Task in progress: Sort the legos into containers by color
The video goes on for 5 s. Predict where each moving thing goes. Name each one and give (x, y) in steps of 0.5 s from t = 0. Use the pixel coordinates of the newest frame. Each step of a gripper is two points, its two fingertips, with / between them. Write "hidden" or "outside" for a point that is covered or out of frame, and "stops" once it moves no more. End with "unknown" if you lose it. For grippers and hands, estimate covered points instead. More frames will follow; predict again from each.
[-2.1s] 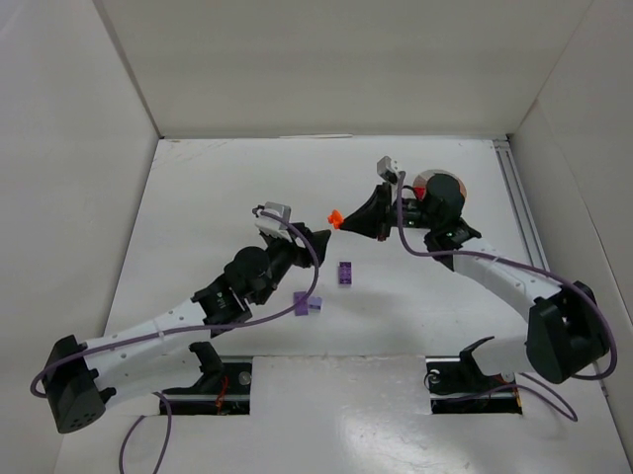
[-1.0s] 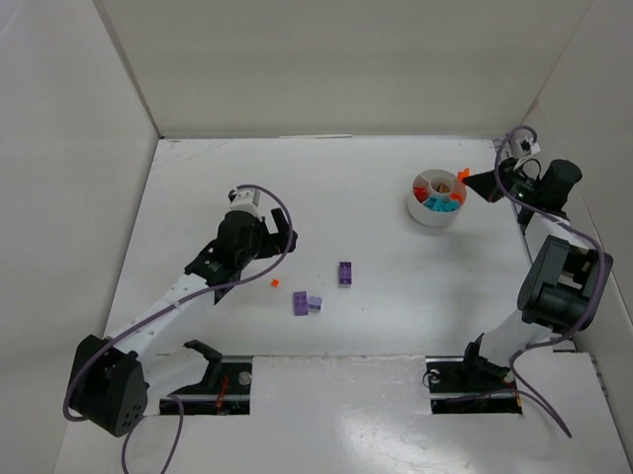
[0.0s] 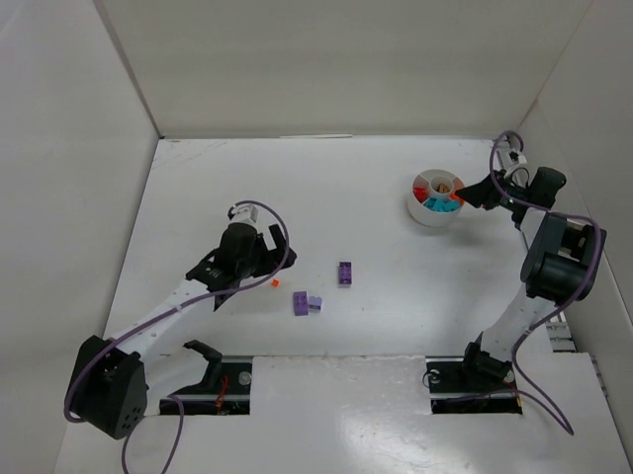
tiny orange lego: (275, 282) (275, 282) hidden hidden (288, 276) (287, 276) hidden hidden hidden (308, 206) (310, 202)
robot's left gripper: (263, 263)/(294, 254) (256, 284)/(283, 270) (264, 287)/(278, 282) (269, 285)/(280, 283) (276, 281)/(280, 281) (285, 254)/(291, 253) (282, 269)/(295, 269) (288, 272)/(293, 272) (291, 263)/(296, 263) (298, 201)/(301, 199) (304, 199)/(305, 197)
robot's right gripper: (456, 191)/(461, 190) (468, 181)/(478, 178) (484, 189)/(501, 183) (481, 200)/(497, 195) (479, 201)/(496, 195) (463, 210)/(477, 203) (463, 212)/(476, 204) (463, 213)/(476, 205) (453, 214)/(466, 204) (368, 228)/(376, 210) (321, 213)/(329, 198)

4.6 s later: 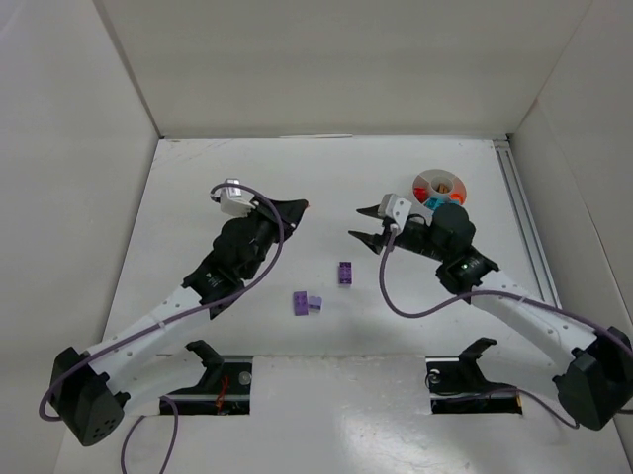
tiny orange lego: (308, 206) (311, 201) (310, 199) (308, 195) (306, 194) (324, 189) (416, 170) hidden hidden hidden hidden
robot's left gripper: (301, 203)/(304, 200) (304, 199)/(306, 197) (304, 197)/(306, 195) (302, 194)/(303, 192) (301, 193)/(303, 191) (305, 202)/(317, 194) (288, 215)/(319, 202) (291, 242)/(324, 235) (297, 249)/(330, 246) (297, 254)/(329, 251) (316, 272)/(349, 277)
robot's right gripper: (349, 229)/(357, 210) (317, 212)/(325, 197) (307, 202)/(313, 189) (302, 202)/(306, 189) (301, 198)/(303, 193) (308, 193)/(309, 191) (432, 173)/(434, 172) (466, 187)/(468, 186) (461, 188)/(463, 187) (455, 186)/(467, 181) (460, 203)/(476, 197)

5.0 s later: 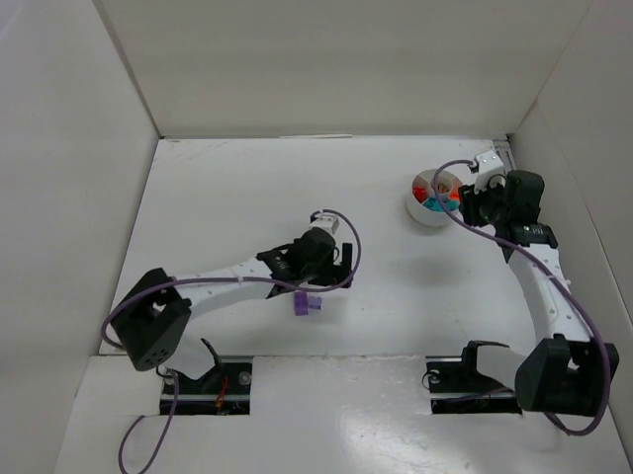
dark purple lego brick: (344, 274) hidden hidden (363, 252) (362, 248) (362, 246) (377, 236) hidden hidden (431, 177) (428, 178)
robot's left gripper: (319, 272)/(352, 277) (331, 275)/(355, 279) (343, 273)/(352, 276) (352, 255)/(361, 262) (355, 253)/(363, 261) (351, 252)/(360, 260) (339, 242)/(367, 262) (300, 246)/(333, 251) (299, 260)/(331, 264) (297, 264)/(329, 268) (294, 265)/(327, 268)
robot's right gripper: (460, 206)/(476, 200) (466, 210)/(484, 204) (457, 217)/(476, 210) (402, 242)/(415, 222) (364, 253)/(374, 232) (352, 249)/(354, 244) (379, 219)/(383, 214) (425, 152)/(432, 148) (431, 163)/(438, 159) (429, 170)/(435, 165) (426, 170)/(441, 160)

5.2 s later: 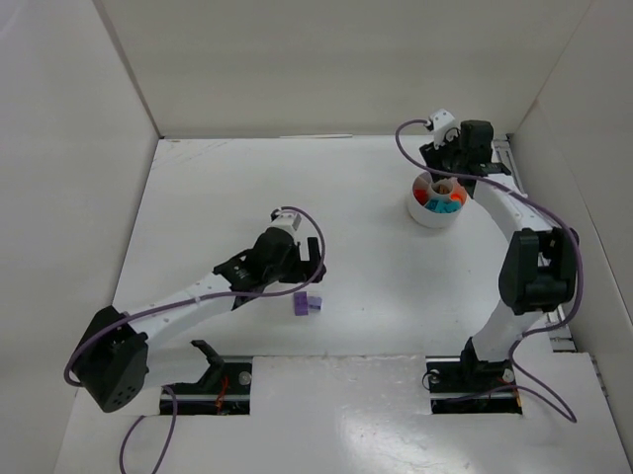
medium purple lego brick: (301, 303) (301, 303) hidden hidden hidden (339, 254) (339, 252) (351, 242) (405, 186) (429, 165) (428, 175)
robot's left gripper: (292, 267)/(325, 269) (285, 316)/(314, 314) (294, 305)/(309, 304) (299, 302)/(310, 303) (323, 264)/(333, 271) (330, 258)/(339, 267) (331, 255)/(340, 264) (321, 246)/(350, 270) (298, 254)/(332, 260) (303, 277)/(335, 286) (304, 283)/(335, 294)
robot's right gripper: (428, 167)/(444, 157) (426, 186)/(443, 175) (426, 196)/(444, 184) (411, 213)/(427, 198) (359, 257)/(362, 240) (342, 259)/(345, 244) (331, 255)/(332, 249) (341, 240)/(342, 235) (404, 172)/(410, 168) (424, 159)/(430, 154) (426, 168)/(431, 163)

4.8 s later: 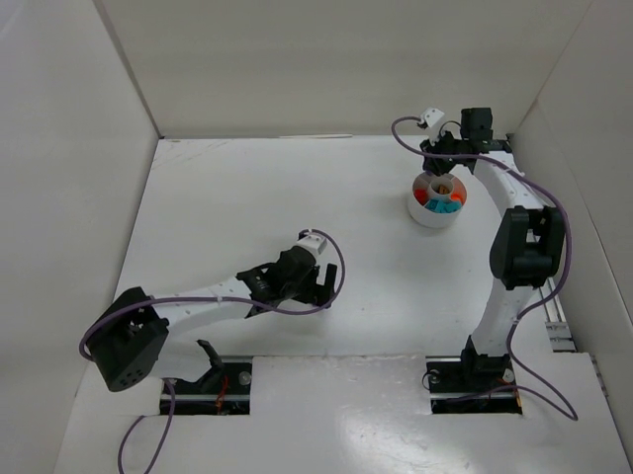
robot's left gripper: (302, 284)/(334, 294) (307, 287)/(337, 299) (307, 293)/(335, 304) (313, 302)/(331, 309) (315, 301)/(325, 304) (316, 300)/(338, 307) (328, 299)/(338, 301) (330, 269)/(341, 270) (347, 238)/(352, 242) (351, 246)/(354, 251) (352, 244)/(353, 250)
robot's right gripper: (425, 166)/(430, 161) (425, 169)/(430, 164) (422, 175)/(432, 164) (431, 168)/(444, 155) (430, 187)/(447, 172) (429, 208)/(447, 192) (430, 212)/(449, 196) (400, 241)/(413, 217) (351, 265)/(358, 231) (346, 255)/(353, 228) (343, 257)/(347, 237)

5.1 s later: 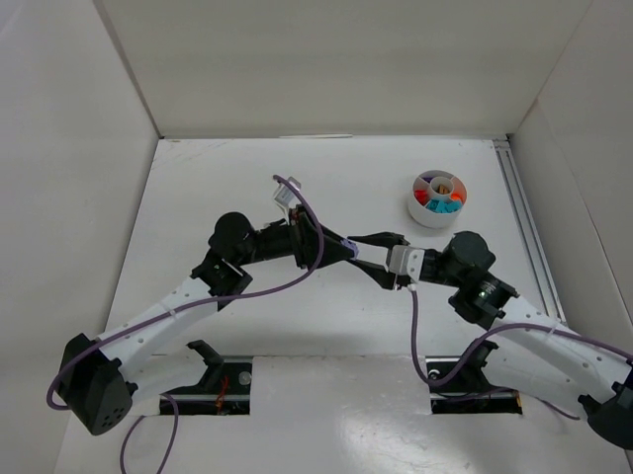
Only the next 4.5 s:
small lavender lego: (350, 248) (350, 251) (350, 247) (366, 214) hidden hidden hidden hidden (434, 176) (434, 176)
robot's left gripper: (352, 244)/(353, 250) (352, 246)/(353, 252) (351, 245)/(354, 253) (330, 233)/(348, 241) (276, 223)/(303, 216) (260, 228)/(286, 217) (258, 229)/(285, 218) (256, 229)/(283, 218) (228, 249)/(256, 228) (214, 251)/(242, 227)
robot's right gripper: (342, 257)/(346, 238) (340, 262)/(344, 240) (343, 252)/(345, 240) (366, 215)/(371, 206) (427, 161)/(434, 156) (427, 174)/(433, 169) (426, 180)/(435, 171) (426, 177)/(440, 164) (453, 182)/(490, 164) (460, 227)/(498, 215)

